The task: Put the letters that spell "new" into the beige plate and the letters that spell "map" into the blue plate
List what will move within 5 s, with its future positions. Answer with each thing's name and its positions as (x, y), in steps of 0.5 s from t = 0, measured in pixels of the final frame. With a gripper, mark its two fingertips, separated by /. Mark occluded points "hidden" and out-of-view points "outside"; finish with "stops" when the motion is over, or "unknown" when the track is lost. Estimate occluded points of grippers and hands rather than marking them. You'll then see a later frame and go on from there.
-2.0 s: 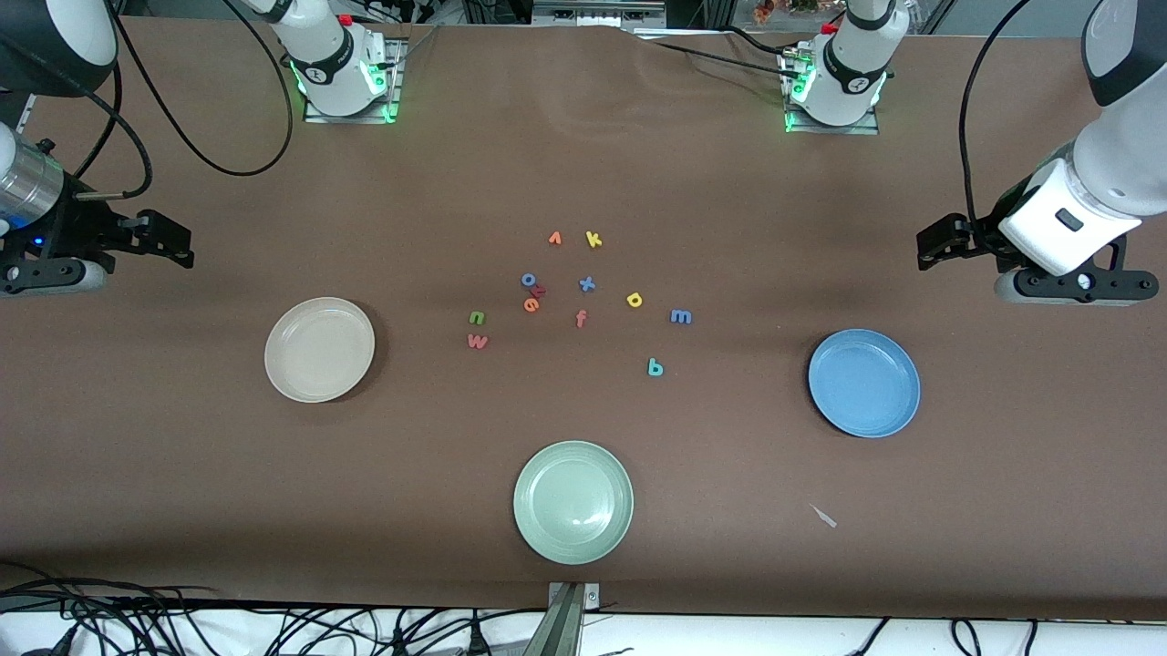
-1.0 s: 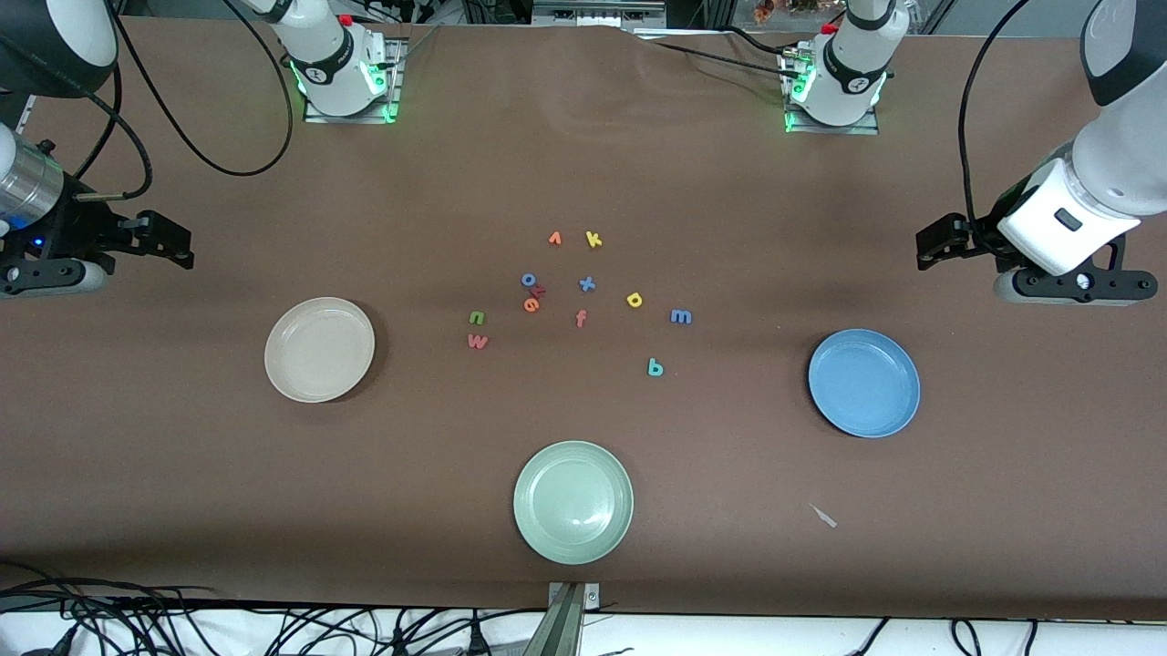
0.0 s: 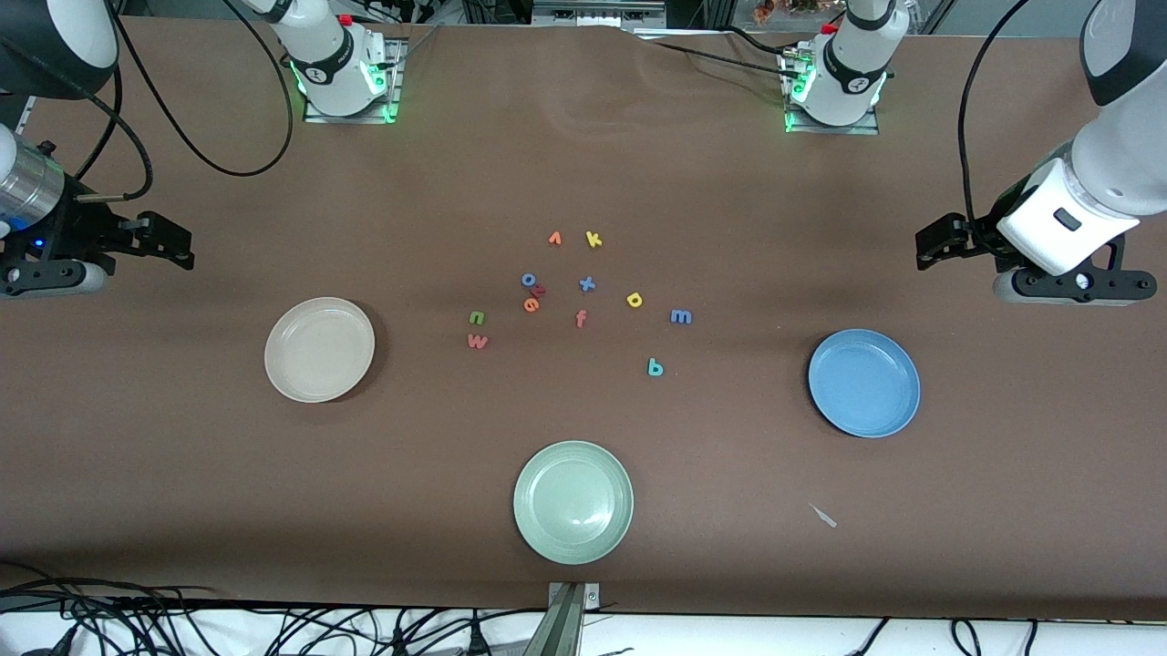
robot's left gripper: (921, 262)/(993, 264) (921, 262)/(993, 264) (921, 262)/(994, 264) (920, 262)/(992, 263) (922, 263)/(994, 264) (920, 264)/(993, 265) (877, 292)/(943, 295) (772, 329)/(831, 341) (672, 353)/(722, 366) (634, 351)/(681, 360) (635, 361)/(677, 371)
robot's right gripper: (117, 268)/(188, 263) (112, 268)/(183, 264) (113, 277)/(184, 274) (155, 288)/(224, 281) (257, 329)/(317, 321) (374, 355)/(426, 353) (416, 358)/(463, 365) (457, 347)/(501, 357) (455, 338)/(497, 348) (460, 337)/(494, 345) (470, 340)/(489, 345)

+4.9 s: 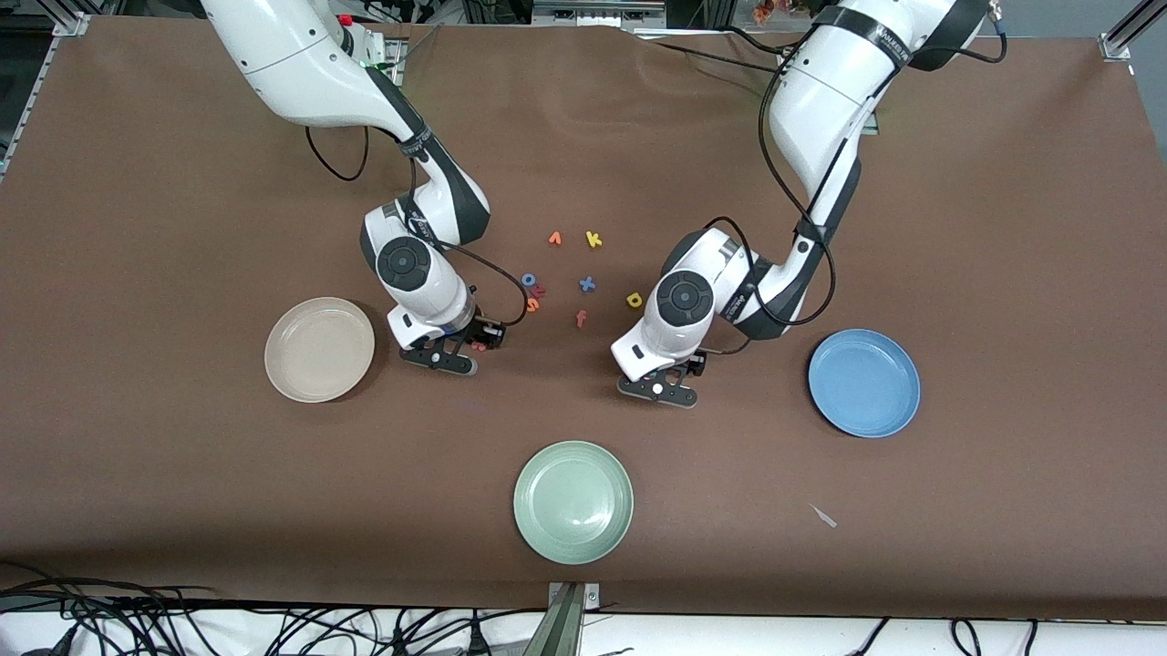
pink letter w: (478, 341) (407, 339) (337, 337) (340, 334) stops
robot's left gripper: (634, 361)/(677, 370) (646, 368)/(666, 372) (653, 374)/(668, 377) (753, 380)/(769, 385) (841, 383)/(855, 391) (838, 381)/(865, 398) (817, 370)/(862, 401) (771, 354)/(812, 388) (736, 335)/(773, 373) (718, 326)/(753, 365) (702, 315)/(734, 354)
robot's right gripper: (470, 340)/(489, 345) (420, 344)/(439, 346) (326, 335)/(346, 334) (324, 330)/(354, 328) (391, 315)/(421, 319) (445, 310)/(473, 316) (457, 312)/(485, 318) (459, 315)/(486, 320) (466, 321)/(478, 323) (393, 336)/(406, 337) (298, 335)/(313, 333)

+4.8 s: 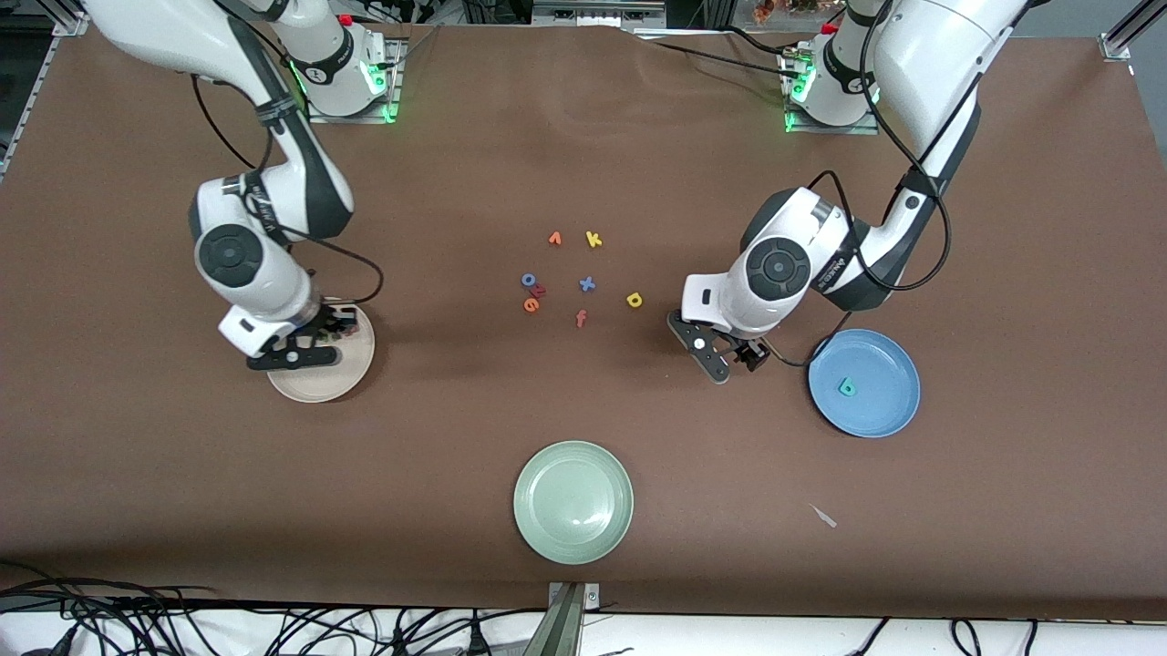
blue letter m: hidden hidden (680, 315) (680, 315) (680, 315) (680, 315) hidden hidden hidden (857, 354) hidden
robot's left gripper: (706, 317)/(738, 356) (692, 310)/(725, 348) (667, 285)/(693, 324) (671, 293)/(690, 332) (673, 298)/(689, 333) (683, 319)/(690, 332) (707, 323)/(714, 334) (768, 329)/(775, 341) (856, 347)/(863, 360) (873, 343)/(899, 379) (841, 323)/(884, 358)
robot's right gripper: (323, 335)/(337, 334) (293, 335)/(318, 332) (356, 329)/(384, 331) (435, 322)/(459, 331) (476, 313)/(496, 327) (512, 307)/(531, 323) (521, 307)/(539, 323) (522, 306)/(540, 322) (520, 304)/(539, 320) (519, 302)/(537, 317) (528, 306)/(531, 309)

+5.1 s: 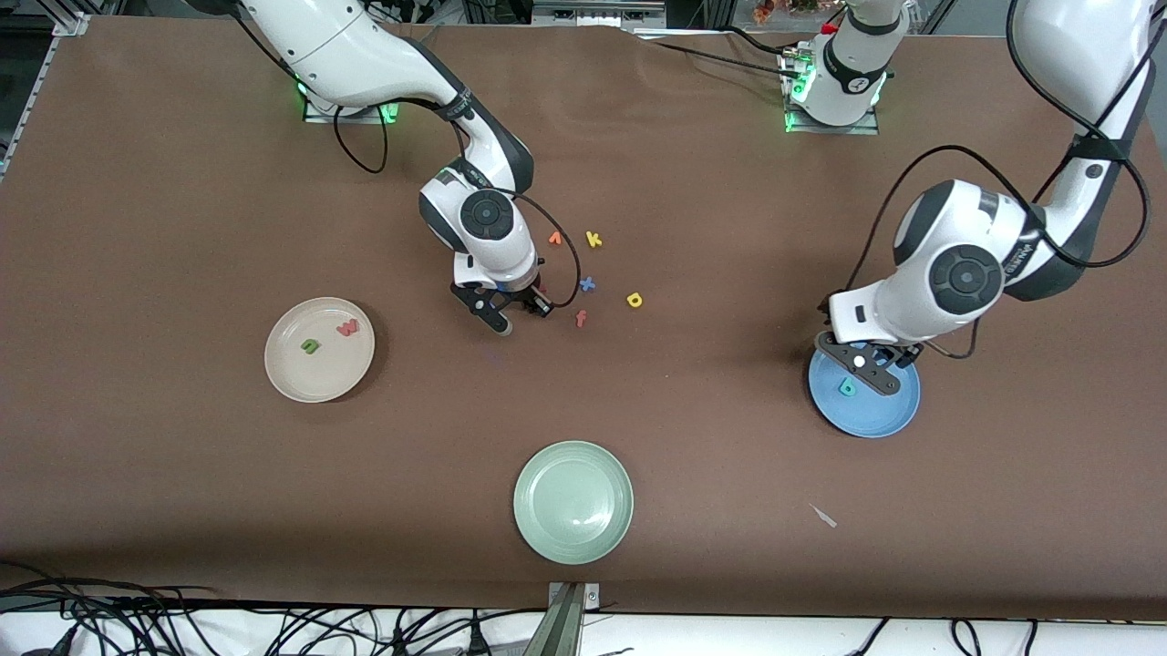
yellow letter a: (634, 299) (634, 299) (634, 299) hidden hidden hidden hidden hidden hidden hidden (877, 392)
robot's left gripper: (829, 320)/(875, 352) (723, 299)/(773, 314) (632, 275)/(678, 282) (617, 273)/(653, 281) (613, 286)/(649, 296) (621, 292)/(649, 300) (630, 299)/(644, 303) (719, 318)/(734, 324) (864, 357)/(878, 368) (868, 380)/(898, 403) (885, 336)/(940, 368)
robot's right gripper: (528, 306)/(531, 309) (478, 311)/(482, 314) (367, 325)/(372, 326) (301, 333)/(306, 334) (303, 344)/(308, 344) (288, 345)/(317, 348) (270, 343)/(324, 349) (239, 318)/(299, 325) (138, 267)/(207, 266) (132, 262)/(201, 260) (109, 258)/(179, 255)

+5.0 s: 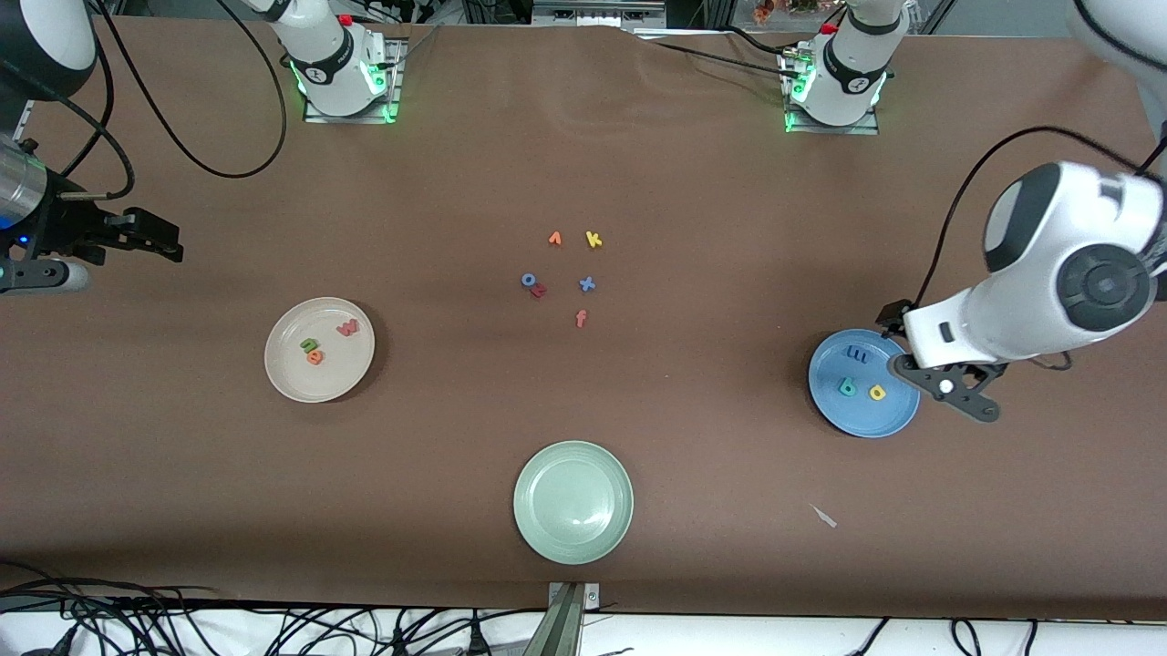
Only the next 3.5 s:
robot's left gripper: (887, 333)/(944, 365) (918, 300)/(993, 313) (930, 249)/(1003, 256) (926, 237)/(1001, 243) (924, 249)/(995, 255) (925, 262)/(996, 267) stops

